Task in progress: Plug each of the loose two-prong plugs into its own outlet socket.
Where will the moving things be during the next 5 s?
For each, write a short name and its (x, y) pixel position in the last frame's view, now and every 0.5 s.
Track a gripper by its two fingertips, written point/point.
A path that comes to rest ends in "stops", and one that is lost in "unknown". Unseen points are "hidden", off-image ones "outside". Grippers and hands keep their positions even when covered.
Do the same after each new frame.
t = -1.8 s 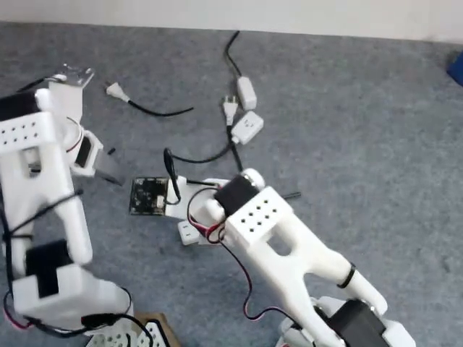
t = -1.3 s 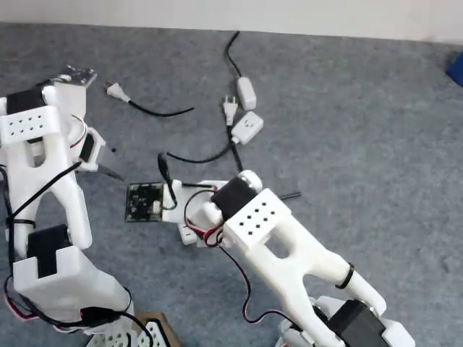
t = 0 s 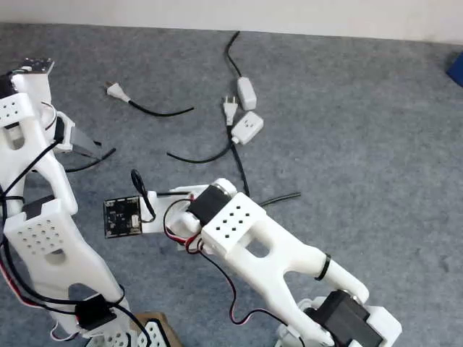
white outlet socket with straight black cord: (197, 233) (195, 233) (195, 231) (195, 229) (197, 221) (198, 211) (198, 212) (198, 215) (197, 218) hidden hidden
left gripper: (52, 150)/(101, 158) (43, 147)/(92, 155) (35, 143)/(83, 148) (14, 140)/(62, 142) (8, 138)/(55, 139) (28, 135)/(75, 141) (108, 138)/(149, 159) (144, 168)/(170, 191) (180, 199)/(192, 222) (159, 189)/(168, 207) (80, 160)/(92, 173)
right gripper: (194, 226)/(194, 238) (191, 226)/(191, 238) (190, 224)/(190, 236) (190, 222)/(190, 234) (197, 206)/(191, 221) (228, 184)/(214, 200) (320, 178)/(301, 182) (318, 198)/(300, 201) (317, 218)/(299, 221) (316, 226)/(298, 229) (316, 227)/(297, 230)

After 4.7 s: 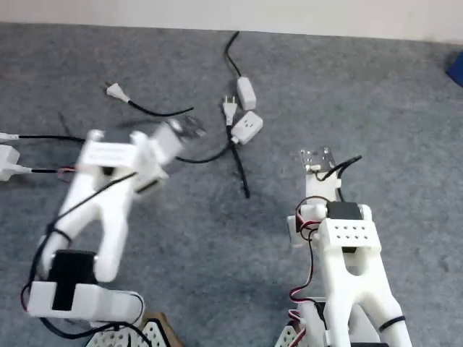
white outlet socket with straight black cord: hidden hidden hidden (76, 167) (77, 166) (73, 166) (56, 167) (39, 177) (22, 186) stops
white two-prong plug with black cord: hidden hidden hidden hidden (57, 174) hidden hidden hidden (3, 197) stops
left gripper: (136, 173)/(146, 189) (42, 152)/(56, 163) (36, 160)/(53, 168) (49, 167)/(68, 173) (43, 165)/(63, 170) (62, 161)/(82, 167) (53, 155)/(73, 161) (72, 133)/(92, 141) (90, 112)/(111, 121) (226, 118)/(242, 135) (236, 119)/(252, 137)
right gripper: (316, 227)/(297, 230) (316, 227)/(297, 230) (316, 227)/(297, 230) (316, 227)/(297, 230) (316, 227)/(297, 230) (316, 227)/(297, 230) (317, 227)/(298, 230) (319, 227)/(300, 229) (322, 227)/(303, 229) (330, 227)/(312, 227) (328, 225)/(310, 225)

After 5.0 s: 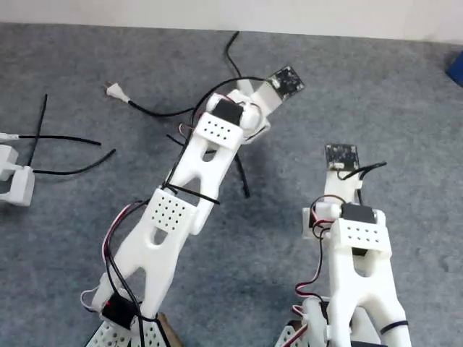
white outlet socket with curved black cord: hidden hidden hidden hidden hidden (200, 226) (207, 242) (206, 254) (204, 245) (208, 252) (208, 252)
white two-prong plug with black cord: (230, 112) (226, 112) (222, 111) (218, 111) stops
left gripper: (236, 119)/(252, 137) (229, 121)/(242, 136) (217, 123)/(230, 138) (208, 133)/(220, 148) (201, 183)/(207, 201) (192, 211)/(192, 229) (196, 233)/(196, 252) (198, 244)/(199, 264) (186, 228)/(187, 251) (188, 211)/(190, 230) (184, 219)/(185, 238)
right gripper: (328, 225)/(310, 225) (324, 226)/(306, 227) (324, 226)/(306, 227) (324, 226)/(306, 227) (323, 227)/(305, 228) (323, 227)/(305, 228) (322, 227)/(304, 228) stops

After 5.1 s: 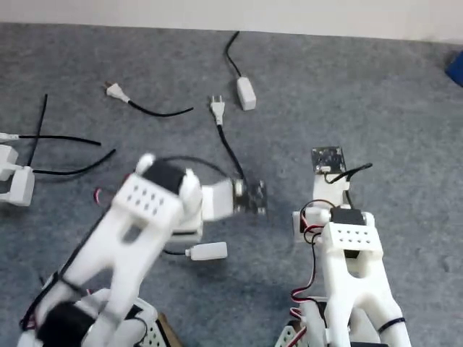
white outlet socket with curved black cord: (208, 252) (208, 250) (209, 248) (210, 245) (211, 244) (211, 244) (212, 240) (208, 226) (206, 220) (205, 221) (202, 219)
left gripper: (184, 220)/(184, 239) (184, 223)/(184, 241) (184, 225)/(184, 243) (184, 227)/(184, 245) (187, 229)/(187, 247) (195, 232)/(196, 251) (200, 231)/(202, 252) (186, 214)/(189, 234) (184, 207)/(188, 227) (192, 213)/(197, 234) (194, 213)/(199, 234)

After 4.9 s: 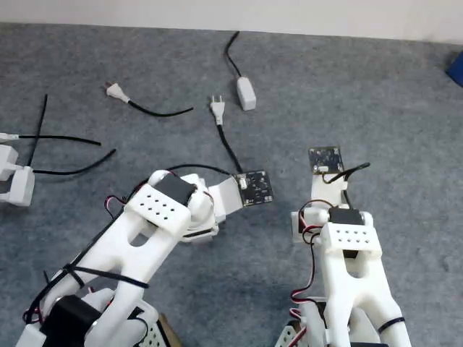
white outlet socket with curved black cord: (203, 223) (198, 203) (188, 185) (189, 177) (215, 188) hidden (221, 250) (210, 253) (204, 268) (198, 278) (193, 284)
left gripper: (195, 217)/(201, 239) (186, 199)/(193, 217) (174, 183)/(181, 199) (172, 179)/(181, 194) (194, 185)/(199, 201) (209, 231)/(210, 248) (197, 244)/(198, 261) (186, 247)/(188, 264) (181, 250)/(183, 267) (188, 243)/(191, 262) (186, 243)/(188, 262)
right gripper: (318, 227)/(300, 228) (318, 227)/(300, 228) (318, 227)/(300, 228) (318, 227)/(300, 228) (318, 227)/(300, 228) (318, 227)/(300, 228) (333, 227)/(315, 226) (351, 211)/(333, 207) (350, 206)/(332, 202) (347, 207)/(329, 204) (344, 211)/(327, 208)

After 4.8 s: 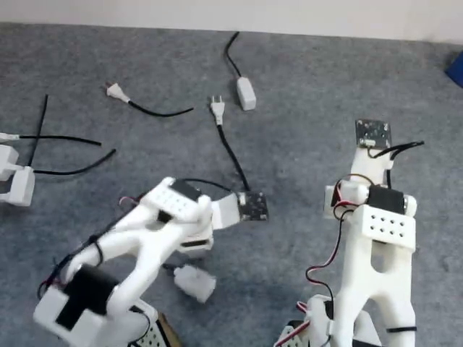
white outlet socket with curved black cord: (194, 283) (193, 286) hidden hidden hidden hidden hidden hidden hidden (188, 232) (189, 224)
left gripper: (192, 239)/(196, 257) (178, 247)/(180, 268) (175, 257)/(174, 278) (182, 267)/(179, 286) (189, 278)/(183, 294) (169, 229)/(168, 245) (180, 207)/(182, 223) (180, 196)/(180, 212) (178, 204)/(178, 221) (176, 219)/(175, 237) (180, 219)/(179, 236)
right gripper: (345, 209)/(328, 206) (344, 213)/(326, 211) (343, 215)/(326, 213) (343, 215)/(326, 213) (343, 215)/(326, 213) (343, 215)/(326, 213) (338, 217)/(321, 216) stops

